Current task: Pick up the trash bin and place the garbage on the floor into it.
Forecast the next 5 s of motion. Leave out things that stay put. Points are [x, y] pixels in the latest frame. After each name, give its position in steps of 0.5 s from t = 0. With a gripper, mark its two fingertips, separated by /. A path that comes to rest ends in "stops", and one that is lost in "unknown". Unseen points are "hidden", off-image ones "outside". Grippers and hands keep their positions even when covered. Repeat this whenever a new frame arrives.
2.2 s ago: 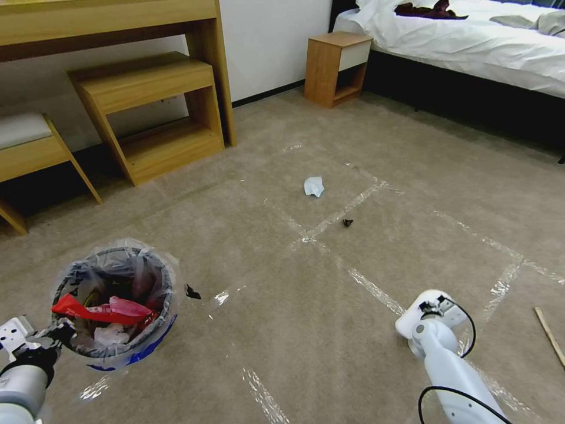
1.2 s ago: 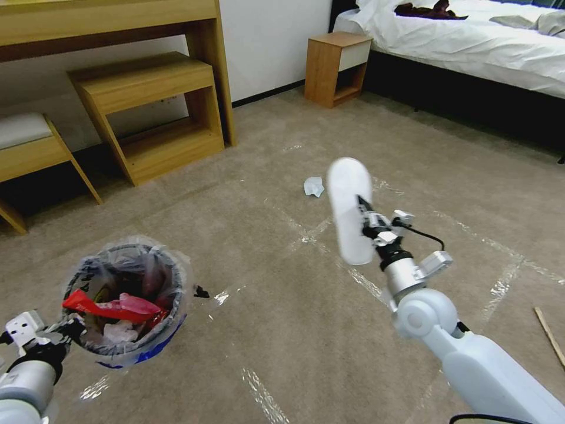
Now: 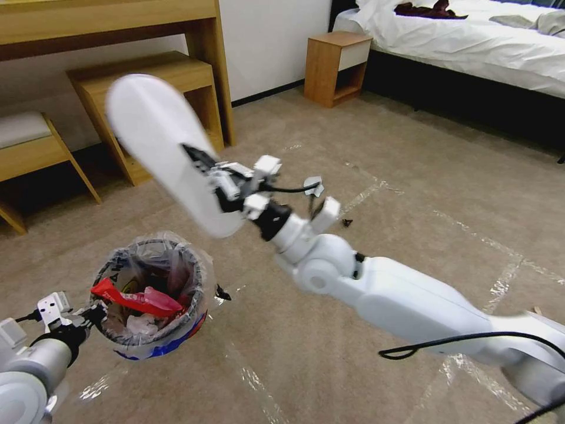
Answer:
white slipper: [173, 154] [74, 196] [68, 216] [85, 228] [90, 243] [93, 258] [95, 267] [105, 266] [114, 263] [117, 275] [126, 283]
robot's right gripper: [178, 149]/[178, 149] [92, 192]/[92, 192] [85, 212]/[85, 212] [100, 221]/[100, 221] [108, 236]/[108, 236] [105, 250]/[104, 250] [105, 260]/[105, 260] [112, 260]/[112, 260] [120, 256]/[120, 256] [121, 251]/[112, 263] [129, 239]/[103, 272]

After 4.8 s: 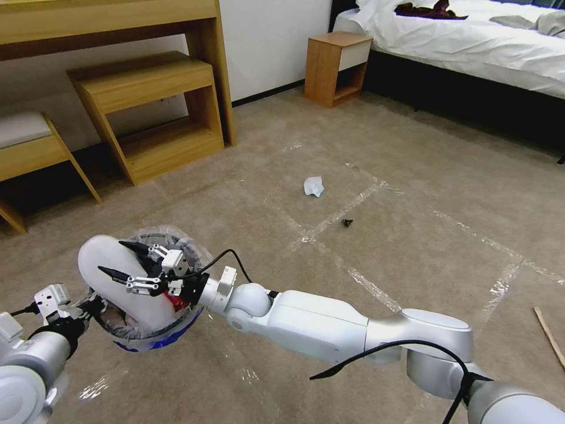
trash bin with plastic liner: [146, 290] [146, 289] [144, 289] [138, 287] [124, 287] [114, 286] [113, 288] stops
white slipper: [125, 283] [126, 284] [125, 285] [118, 282] [101, 283] [89, 284] [87, 286] stops
small dark scrap: [348, 223] [348, 223] [348, 223] hidden hidden [348, 223] [348, 223] [348, 226] [354, 248] [362, 278] [367, 306]
light blue face mask: [313, 186] [313, 186] [313, 186] hidden hidden [313, 186] [313, 186] [313, 189] [316, 207] [321, 229] [323, 250]
robot's left gripper: [108, 287]/[109, 287] [107, 288]/[108, 288] [106, 289]/[106, 289] [96, 288]/[96, 287] [84, 287]/[85, 286] [61, 290]/[61, 289] [61, 292]/[62, 292] [58, 293]/[58, 292] stops
robot's right gripper: [125, 243]/[105, 269] [132, 232]/[104, 266] [120, 185]/[86, 215] [233, 47]/[196, 54] [465, 56]/[431, 47] [482, 174]/[438, 169] [459, 238]/[413, 235] [436, 244]/[394, 241] [439, 241]/[397, 238] stops

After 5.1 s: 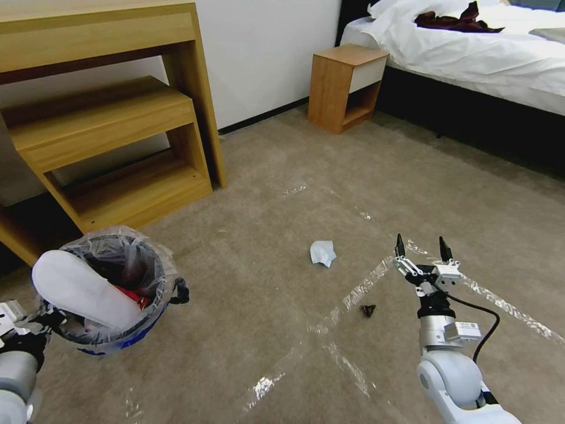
trash bin with plastic liner: [112, 291] [110, 291] [110, 293] [107, 296] [105, 298] [107, 296] [109, 297] [110, 298] [110, 299] [115, 297] [125, 294]
white slipper: [86, 289] [85, 290] [87, 291] [83, 295] [81, 296] [84, 295] [88, 296] [90, 297] [89, 298] [93, 296] [104, 292]
small dark scrap: [368, 310] [369, 313] [369, 313] [369, 313] hidden hidden hidden hidden [365, 290] [348, 223] [266, 167]
robot's left gripper: [59, 296]/[60, 296] [58, 297]/[59, 297] [59, 299]/[60, 298] [57, 302]/[58, 302] [55, 304]/[56, 304] [57, 304]/[58, 304] [62, 303]/[62, 303] [63, 306]/[64, 305] [62, 306]/[63, 305] [67, 303]/[68, 303] [80, 298]/[80, 298]
robot's right gripper: [442, 240]/[401, 236] [445, 249]/[406, 239] [424, 321]/[391, 302] [391, 333]/[362, 315] [375, 325]/[348, 311] [373, 317]/[349, 306] [371, 312]/[347, 302] [368, 309]/[356, 304] [367, 302]/[367, 302] [351, 228]/[351, 228] [268, 167]/[268, 167]

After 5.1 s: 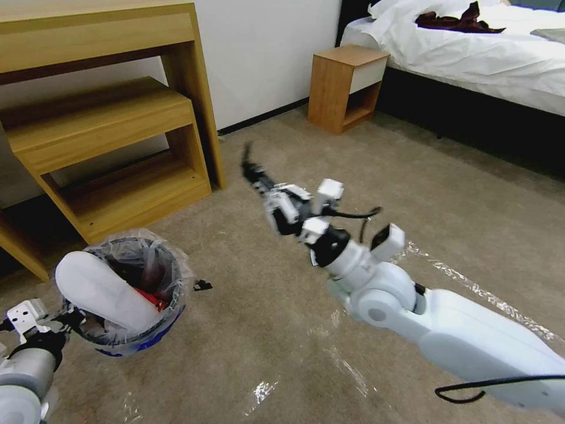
small dark scrap: [247, 157] [168, 212] [133, 241] [129, 252] [125, 264] [128, 281] [132, 300] [137, 319] stops
robot's left gripper: [81, 297]/[82, 297] [87, 295]/[88, 295] [87, 292]/[87, 291] [87, 289]/[88, 289] [87, 289]/[88, 289] [87, 289]/[88, 288] [86, 290]/[86, 289] [85, 292]/[85, 291] [83, 292]/[84, 291] [76, 292]/[77, 291] [65, 291]/[66, 291]
robot's right gripper: [248, 168]/[248, 168] [150, 231]/[150, 231] [148, 257]/[148, 257] [147, 261]/[147, 262] [136, 271]/[136, 271] [129, 273]/[126, 277] [135, 262]/[113, 291] [147, 250]/[114, 293] [148, 234]/[113, 274] [209, 85]/[165, 103] [459, 39]/[423, 32]

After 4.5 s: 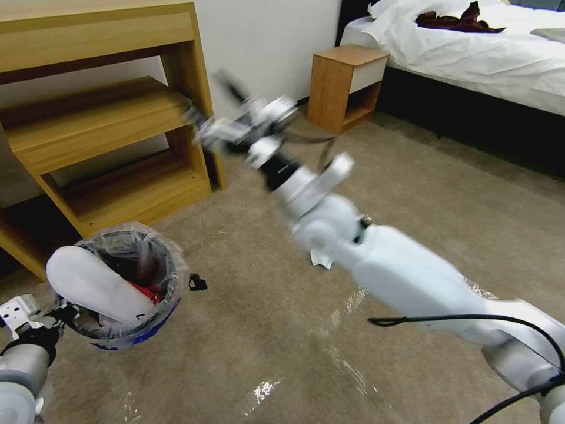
trash bin with plastic liner: [123, 286] [121, 287] [119, 287] [117, 288] [119, 289] [120, 291] [122, 292] [123, 294] [117, 299] stops
white slipper: [100, 285] [97, 286] [93, 286] [90, 286] [91, 288] [93, 289] [94, 291] [96, 292] [89, 299] stops
light blue face mask: [323, 255] [323, 255] [323, 255] [323, 255] [324, 262] [325, 271] [326, 278] [327, 291] stops
robot's left gripper: [76, 292]/[77, 291] [65, 291]/[66, 291] [65, 292]/[66, 291] [64, 294]/[65, 294] [66, 297]/[67, 296] [67, 297]/[68, 296] [69, 299]/[69, 299] [70, 300]/[71, 300] [64, 308]/[64, 307] stops
robot's right gripper: [209, 85]/[165, 103] [459, 39]/[423, 32] [540, 153]/[486, 150] [459, 243]/[413, 240] [454, 236]/[407, 235] [461, 225]/[412, 223] [458, 227]/[411, 226] [433, 246]/[394, 235] [364, 281]/[334, 267] [340, 296]/[313, 284] [333, 290]/[307, 280]

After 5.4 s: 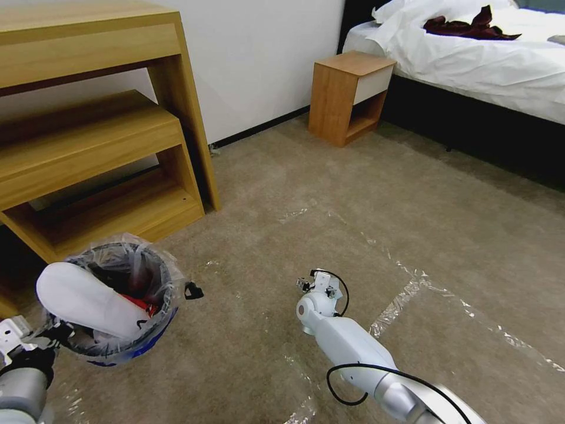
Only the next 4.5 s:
trash bin with plastic liner: [118, 300] [124, 297] [125, 298] [124, 298] [123, 298] [129, 294] [134, 292] [135, 290] [135, 287] [135, 284]
white slipper: [91, 299] [97, 297] [99, 297] [98, 298] [96, 297] [103, 293] [110, 290] [112, 288] [112, 285] [111, 283]
small dark scrap: [141, 324] [146, 321] [148, 321] [147, 322] [144, 321] [152, 318] [159, 313] [161, 311] hidden hidden
light blue face mask: [327, 291] [326, 291] [324, 288] [326, 282] [327, 245] [293, 190] [227, 199] [167, 242] [134, 269] [120, 285]
robot's left gripper: [66, 309]/[66, 309] [71, 305]/[72, 305] [73, 305]/[74, 305] [73, 307]/[73, 307] [71, 307]/[71, 306] [78, 301]/[79, 300] [89, 296]/[90, 296] [90, 294]/[91, 293] [89, 291]/[90, 290] [90, 288]/[91, 288]
robot's right gripper: [330, 286]/[304, 278] [333, 285]/[310, 279] [324, 286]/[313, 283] [324, 282]/[324, 282] [326, 247]/[326, 247] [293, 179]/[293, 179] [207, 180]/[207, 180] [143, 238]/[143, 238] [126, 278]/[126, 278] [110, 289]/[110, 289]

